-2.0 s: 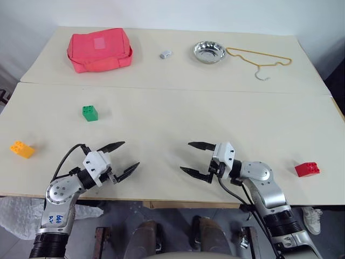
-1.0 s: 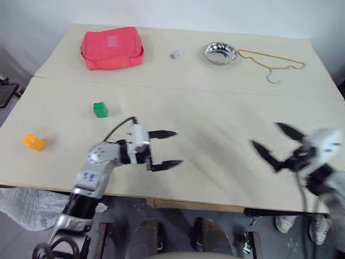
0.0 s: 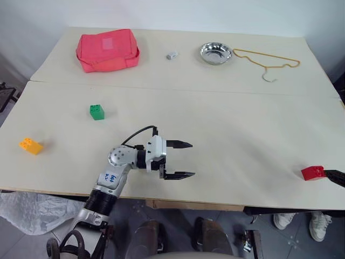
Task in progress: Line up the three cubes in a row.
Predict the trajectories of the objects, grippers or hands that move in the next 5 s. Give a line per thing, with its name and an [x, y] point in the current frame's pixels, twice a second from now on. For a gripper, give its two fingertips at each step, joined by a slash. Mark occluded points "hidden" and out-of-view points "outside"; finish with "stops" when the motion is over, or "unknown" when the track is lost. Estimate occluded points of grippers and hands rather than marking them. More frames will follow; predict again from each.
red toy block: [314, 173] [314, 173] [303, 158] [212, 132] [200, 137] stops
green toy block: [97, 112] [97, 112] [93, 113] [89, 114] [90, 114] [90, 114] [94, 113] [93, 113] [99, 116] [129, 128] [160, 139]
yellow toy block: [31, 146] [31, 146] [27, 149] [22, 151] [23, 150] [23, 150] [26, 148] [25, 148] stops
left gripper: [193, 146]/[196, 174] [189, 145]/[194, 172] [182, 140]/[188, 167] [145, 142]/[158, 162] [120, 146]/[138, 162] [62, 153]/[88, 160] [8, 178]/[36, 171] [47, 131]/[75, 125] [82, 117]/[105, 117] [121, 124]/[133, 131] [160, 132]/[162, 144]
right gripper: [335, 170]/[322, 171] [306, 169]/[299, 172] [295, 155]/[289, 158] [208, 126]/[204, 139] [199, 130]/[198, 144] [207, 125]/[207, 149] [219, 129]/[215, 154] [216, 126]/[211, 152] [216, 124]/[208, 149] [227, 129]/[218, 153] [236, 132]/[224, 156]

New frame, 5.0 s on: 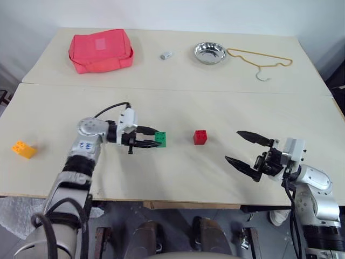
green toy block: [160, 139] [166, 140] [168, 138] [160, 139] [166, 139] [167, 139] [166, 140] [166, 139] [165, 140] [160, 140] [161, 140]
yellow toy block: [24, 149] [27, 147] [29, 146] [18, 154] [26, 148] [26, 148] [25, 149] [23, 146] [65, 131] [134, 130] [141, 135]
left gripper: [160, 132]/[162, 144] [166, 133]/[168, 144] [170, 129]/[170, 147] [131, 126]/[144, 149] [20, 183]/[52, 175] [1, 186]/[30, 173] [8, 155]/[31, 144] [15, 150]/[30, 143] [59, 134]/[70, 134] [131, 125]/[134, 136] [135, 127]/[138, 142]
right gripper: [236, 132]/[224, 156] [240, 133]/[226, 157] [237, 137]/[226, 161] [223, 131]/[214, 155] [196, 131]/[194, 161] [193, 135]/[192, 165] [193, 136]/[192, 165] [194, 139]/[192, 168] [203, 138]/[199, 166] [217, 135]/[208, 161] [221, 135]/[211, 161]

